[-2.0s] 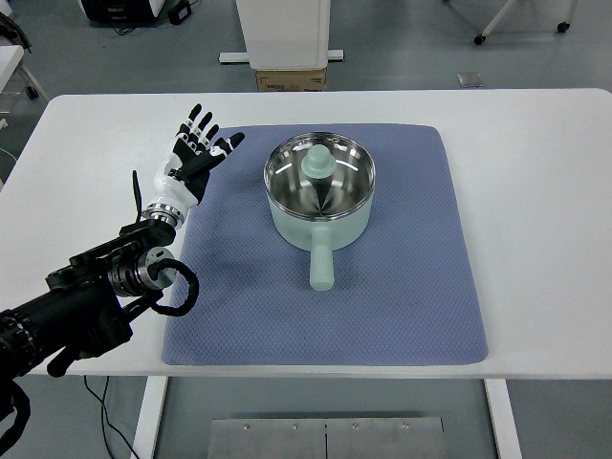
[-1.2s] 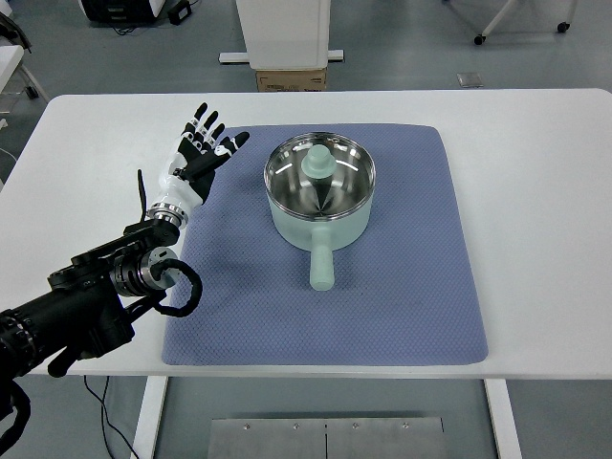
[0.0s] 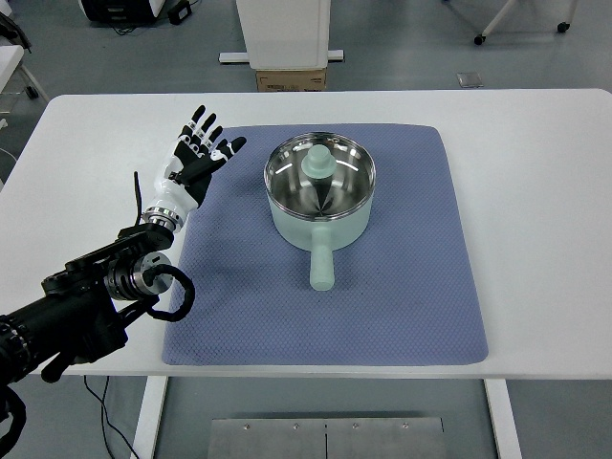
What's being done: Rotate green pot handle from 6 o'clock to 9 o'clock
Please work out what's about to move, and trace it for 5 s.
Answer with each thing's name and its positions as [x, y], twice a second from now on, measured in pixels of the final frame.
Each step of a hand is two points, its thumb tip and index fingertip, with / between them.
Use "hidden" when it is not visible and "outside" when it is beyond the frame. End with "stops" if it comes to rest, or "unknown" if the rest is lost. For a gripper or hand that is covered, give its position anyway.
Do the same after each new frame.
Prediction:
black and white robot hand: [244, 140]/[203, 107] [241, 130]/[202, 98] [227, 112]/[190, 71] [237, 88]/[203, 34] [263, 73]/[234, 2] [297, 92]/[277, 0] [326, 130]/[323, 8] [317, 197]/[345, 55] [320, 260]/[380, 129] [322, 295]/[403, 180] [325, 269]/[400, 150]

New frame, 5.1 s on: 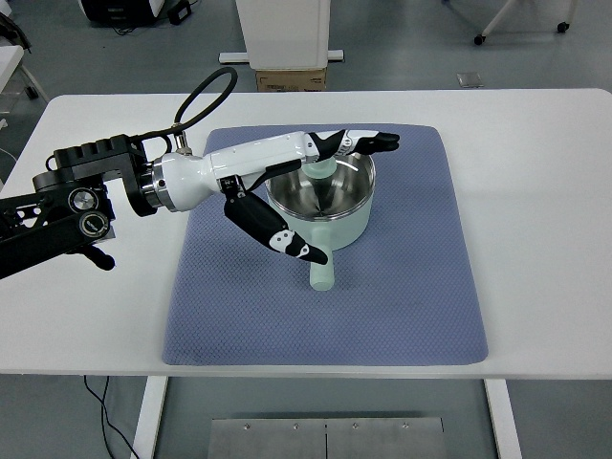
black and white robot hand: [326, 260]/[398, 138] [331, 265]/[402, 141] [334, 277]/[414, 165] [334, 311]/[431, 229] [317, 318]/[420, 264] [301, 308]/[404, 278] [279, 310]/[381, 300] [257, 311]/[356, 311] [249, 298]/[345, 304] [240, 286]/[334, 296] [237, 280]/[330, 295]

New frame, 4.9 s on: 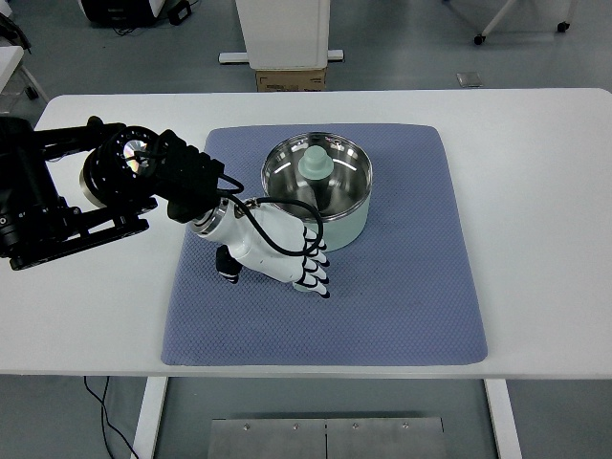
mint green pot with lid: [316, 196] [316, 196] [313, 196] [311, 196] [309, 196] [305, 194] [301, 192] [295, 188] [291, 185] [288, 183] [286, 182]
black and white robot hand: [235, 282]/[328, 296] [243, 272]/[337, 289] [227, 270]/[320, 292] [211, 269]/[302, 295] [196, 268]/[285, 297] [184, 258]/[270, 291] [172, 247]/[256, 284] [158, 230]/[241, 269] [144, 217]/[226, 257] [133, 204]/[213, 246] [128, 195]/[206, 237]

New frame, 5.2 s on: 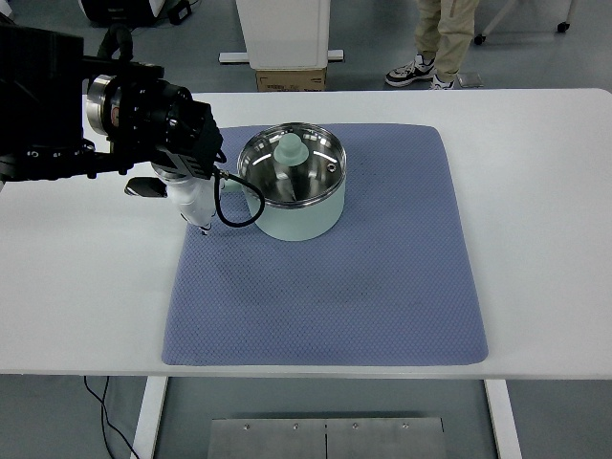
black and white robot hand: [127, 192]/[205, 234] [131, 186]/[209, 229] [139, 191]/[218, 237] [156, 213]/[234, 263] [213, 267]/[301, 312] [322, 265]/[446, 257] [316, 189]/[405, 135] [284, 102]/[321, 4] [275, 108]/[308, 12] [258, 97]/[255, 13] [253, 110]/[228, 47]

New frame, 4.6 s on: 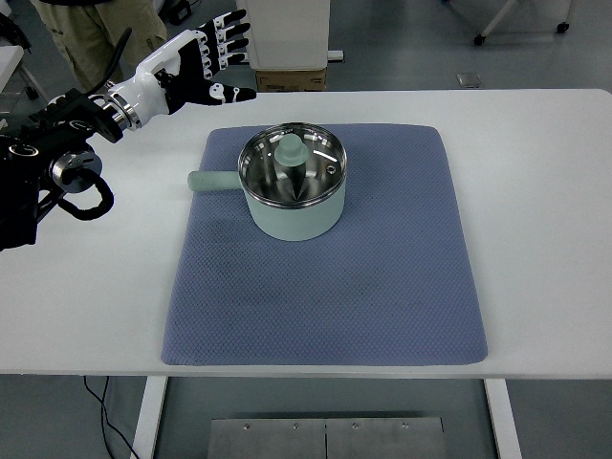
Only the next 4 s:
black and white robot hand: [254, 95]/[245, 12] [253, 113]/[225, 55] [249, 104]/[216, 52] [240, 126]/[207, 77] [231, 133]/[199, 86] [228, 134]/[196, 87] [226, 134]/[195, 86] [201, 114]/[164, 78] [195, 97]/[157, 68]

